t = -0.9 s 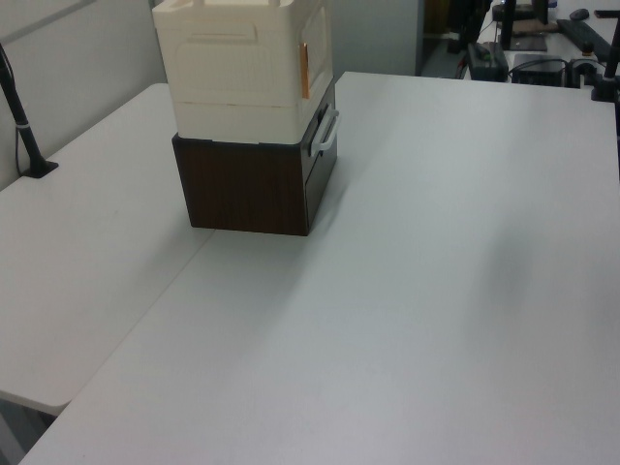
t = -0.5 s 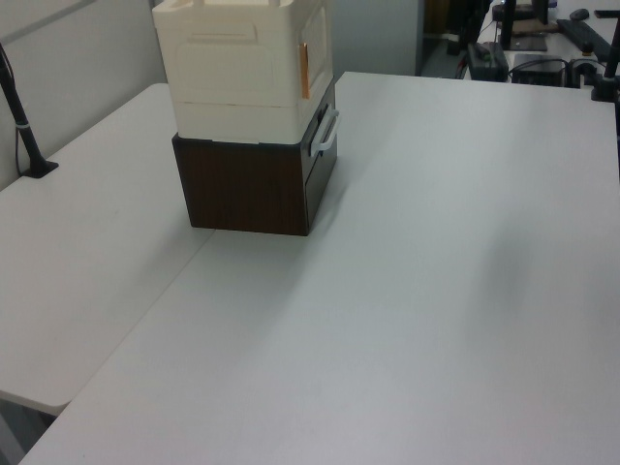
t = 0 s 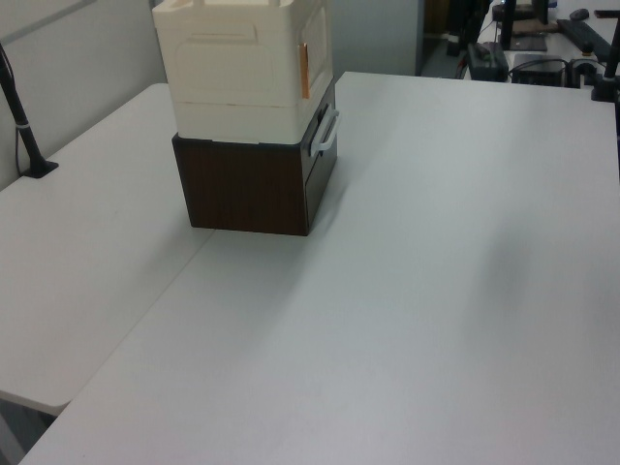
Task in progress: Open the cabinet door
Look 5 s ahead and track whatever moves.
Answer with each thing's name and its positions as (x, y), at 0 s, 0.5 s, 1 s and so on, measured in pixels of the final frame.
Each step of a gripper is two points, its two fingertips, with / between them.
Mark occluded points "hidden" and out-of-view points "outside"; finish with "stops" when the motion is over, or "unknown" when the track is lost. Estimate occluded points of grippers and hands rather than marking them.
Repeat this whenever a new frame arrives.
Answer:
cream cabinet door with orange handle: (313, 49) (313, 49) (313, 49) (313, 49) (313, 49) (313, 49) (313, 49) (312, 49) (311, 50) (312, 50) (326, 50)
black robot gripper: (452, 54)/(456, 49) (452, 54)/(456, 49) (452, 57)/(456, 52) (436, 47)/(440, 43) (365, 50)/(370, 46) (332, 49)/(337, 46) (312, 60)/(317, 55) (301, 62)/(307, 57) (301, 62)/(306, 57) (303, 63)/(308, 58) (328, 62)/(332, 57)

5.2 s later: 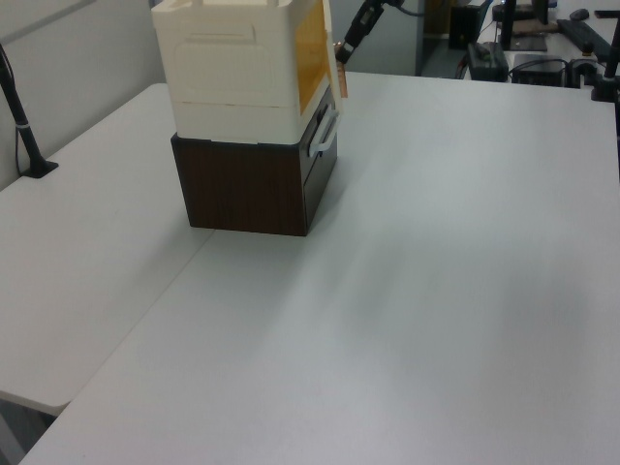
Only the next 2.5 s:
cream cabinet door with orange handle: (333, 50) (360, 45) (377, 38) (385, 32) (389, 28) (389, 27)
black robot gripper: (340, 61)/(344, 56) (399, 66)/(403, 61) (450, 47)/(461, 45) (483, 22)/(496, 20) outside (474, 32)/(485, 21)

